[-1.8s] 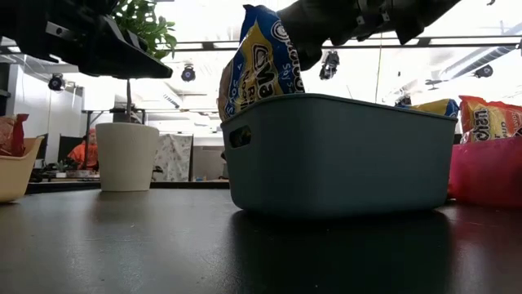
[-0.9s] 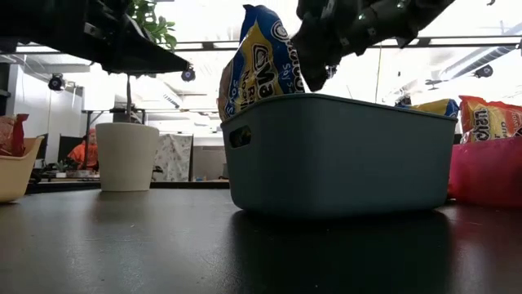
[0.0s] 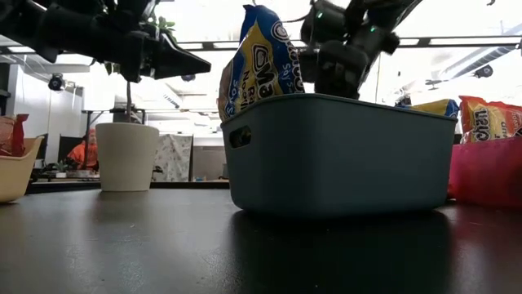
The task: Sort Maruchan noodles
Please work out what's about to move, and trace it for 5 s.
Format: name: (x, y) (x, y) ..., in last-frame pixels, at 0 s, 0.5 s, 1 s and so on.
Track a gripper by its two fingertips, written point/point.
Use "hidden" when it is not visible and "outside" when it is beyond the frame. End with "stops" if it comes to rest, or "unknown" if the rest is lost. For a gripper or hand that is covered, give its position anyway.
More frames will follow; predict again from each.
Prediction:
left gripper: (210, 68)/(207, 65) (210, 73)/(207, 70) (210, 82)/(206, 79) (218, 104)/(215, 101) (237, 138)/(233, 134) (249, 165)/(244, 159) (253, 179)/(248, 173) (259, 186)/(252, 180) (264, 193)/(257, 186) (265, 194)/(257, 188) (260, 189)/(254, 183)
right gripper: (306, 145)/(321, 147) (280, 141)/(293, 143) (273, 141)/(282, 142) (288, 149)/(295, 149) (295, 162)/(302, 161) (298, 174)/(304, 173) (297, 178)/(303, 176) (295, 177)/(301, 174) (292, 175)/(299, 172) (292, 175)/(298, 171) (287, 169)/(292, 166)

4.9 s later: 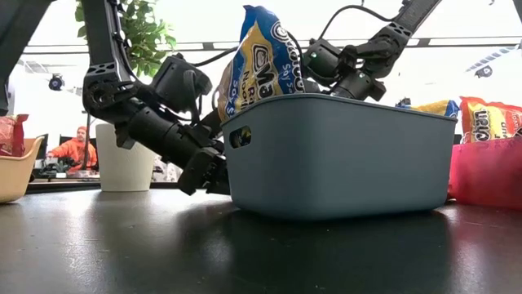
blue and yellow ramen packet: hidden hidden hidden hidden (316, 75) (319, 71) (326, 66) (345, 74) (354, 65) (353, 40) (360, 79)
left gripper: (263, 194)/(256, 188) (252, 174)/(247, 168) (244, 136)/(239, 132) (240, 113)/(236, 110) (236, 91)/(232, 89) (236, 90)/(232, 87) (236, 90)/(232, 87) (236, 90)/(232, 87) (236, 90)/(232, 88) (236, 94)/(232, 92) (236, 99)/(232, 96)
right gripper: (292, 174)/(297, 171) (274, 155)/(279, 152) (266, 137)/(271, 134) (276, 92)/(281, 93) (287, 46)/(293, 51) (288, 36)/(294, 40) (292, 31)/(301, 34) (316, 43)/(331, 43) (323, 30)/(339, 28) (329, 6)/(346, 6) (330, 47)/(351, 51)

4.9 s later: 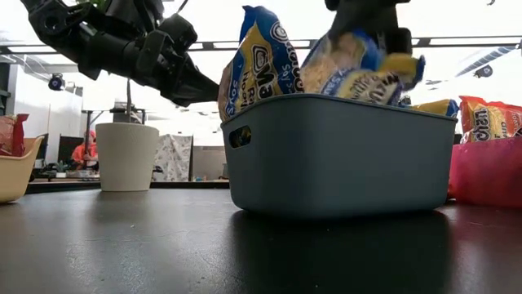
blue and yellow ramen packet: (360, 77) (360, 90) (366, 96) (361, 100) (359, 112) (356, 114) (356, 114) (356, 114) (356, 114) hidden hidden
left gripper: (236, 98)/(232, 96) (235, 104)/(231, 101) (235, 104)/(231, 101) (237, 100)/(233, 97) (242, 80)/(238, 79) (245, 64)/(241, 65) (245, 65)/(241, 65) (246, 69)/(242, 69) (246, 68)/(242, 68) (248, 63)/(244, 63) (253, 55)/(249, 55)
right gripper: (329, 43)/(349, 47) (334, 73)/(367, 72) (344, 82)/(378, 76) (334, 83)/(354, 81) (336, 109)/(348, 107) (317, 102)/(326, 100) (318, 90)/(323, 88) (320, 80)/(326, 77) (326, 65)/(362, 65) (336, 114)/(367, 114) (340, 133)/(363, 133)

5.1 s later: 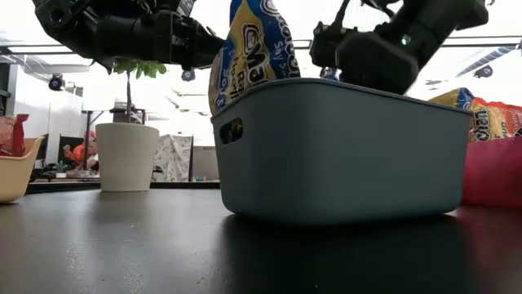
left gripper: (254, 53)/(250, 53) (254, 53)/(250, 53) (254, 53)/(250, 53) (255, 54)/(250, 54) (259, 59)/(253, 59) (260, 63)/(255, 63) (259, 66)/(254, 65) (259, 67)/(253, 66) (259, 69)/(253, 67) stops
right gripper: (341, 135)/(363, 135) (333, 114)/(350, 114) (326, 93)/(336, 93) (325, 85)/(332, 85) (349, 129)/(364, 129) (366, 158)/(387, 158) (369, 169)/(391, 169) (366, 179)/(386, 179) (363, 181)/(380, 182) (360, 183)/(374, 185) (358, 183)/(368, 186)

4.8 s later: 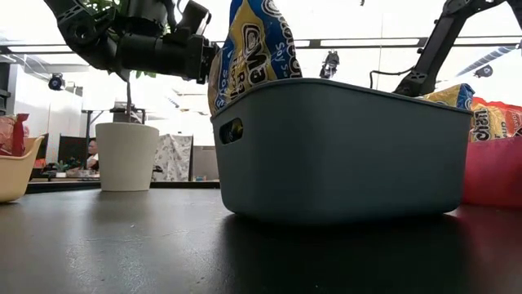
orange ramen packet: hidden hidden hidden hidden hidden (335, 61) (437, 14) (484, 65) (496, 95) (503, 112) (503, 110)
right gripper: (359, 184)/(371, 186) (357, 183)/(364, 186) (349, 172)/(355, 176) (333, 141)/(338, 146) (318, 119)/(324, 125) (329, 47)/(337, 59) (416, 0)/(424, 12) (486, 42)/(476, 54) (501, 74)/(489, 78) (513, 90)/(496, 90) (519, 83)/(496, 84)

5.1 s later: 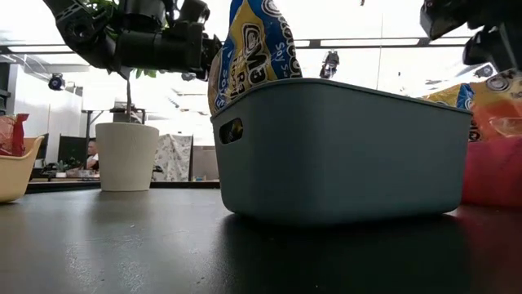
orange ramen packet: (503, 109) (506, 115) (509, 123) stops
left gripper: (258, 61)/(252, 60) (258, 60)/(252, 59) (258, 60)/(252, 59) (258, 60)/(252, 58) (258, 60)/(252, 58) (258, 59)/(252, 58) (258, 59)/(252, 57) (258, 59)/(252, 57) (258, 59)/(252, 57) (265, 109)/(259, 105) (281, 151)/(274, 145)
right gripper: (520, 82)/(496, 83) (520, 87)/(502, 85) (520, 95)/(511, 91) (447, 74)/(444, 71) (374, 54)/(378, 51) (378, 90)/(388, 89) (402, 141)/(418, 140) (404, 176)/(421, 176) (320, 157)/(334, 160) (303, 132)/(320, 137) (330, 163)/(347, 167)

